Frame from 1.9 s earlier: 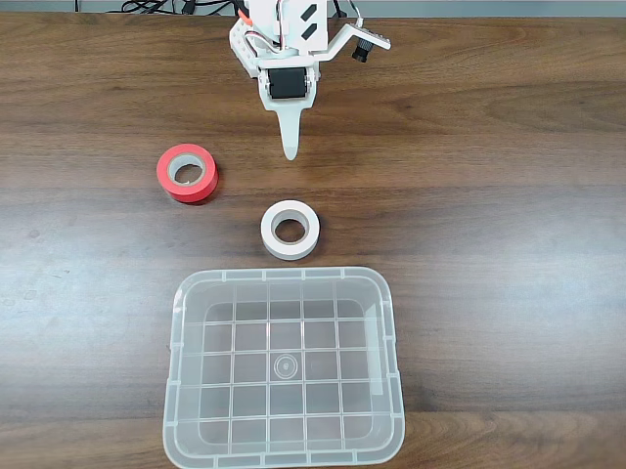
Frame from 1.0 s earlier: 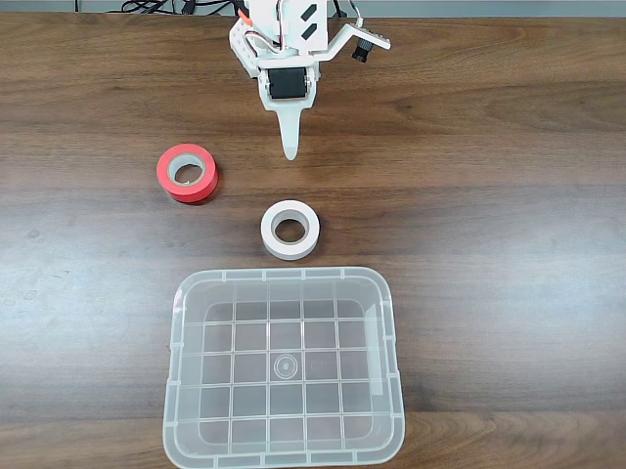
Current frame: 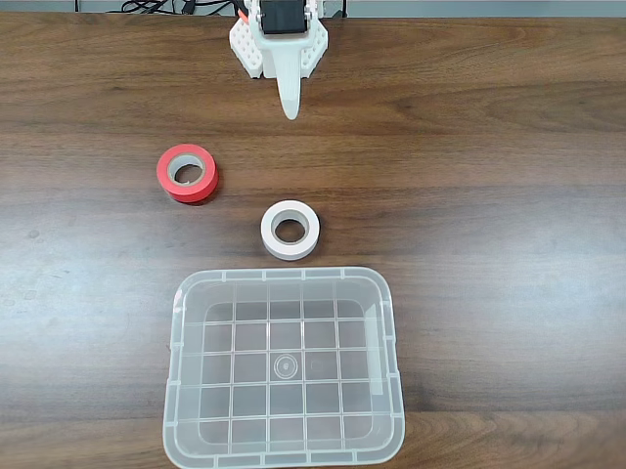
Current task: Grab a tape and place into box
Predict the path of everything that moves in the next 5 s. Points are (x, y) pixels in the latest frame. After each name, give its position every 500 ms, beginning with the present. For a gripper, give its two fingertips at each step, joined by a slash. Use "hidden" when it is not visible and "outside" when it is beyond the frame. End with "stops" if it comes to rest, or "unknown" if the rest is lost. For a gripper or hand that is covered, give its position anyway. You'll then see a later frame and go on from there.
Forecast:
white tape roll: (290, 230) (290, 230) (290, 230) (290, 230) (284, 229) (278, 225) (275, 194) (288, 184) (298, 335) (298, 362) (287, 374)
gripper: (291, 123)/(291, 123) (294, 151)/(294, 151) (274, 188)/(274, 188) (272, 202)/(277, 222) (272, 212)/(277, 228) (272, 208)/(273, 213) (269, 180)/(270, 185) (277, 180)/(279, 184) (291, 313)/(293, 319) (292, 340)/(294, 346) (292, 345)/(298, 365)

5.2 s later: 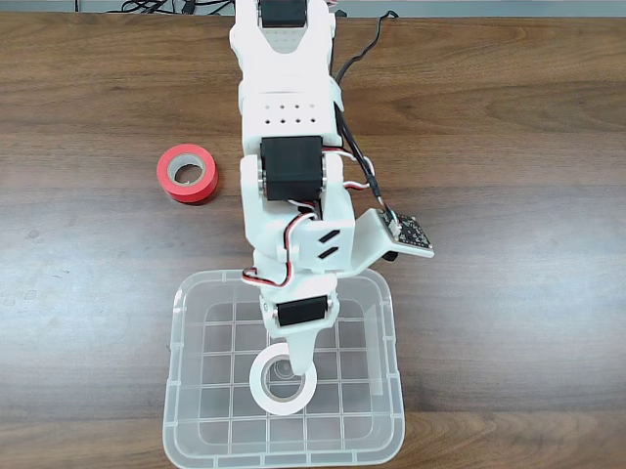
gripper: (292, 344)/(298, 364) (289, 251)/(289, 252) (284, 91)/(284, 91) (295, 117)/(295, 117) (293, 162)/(293, 162) stops

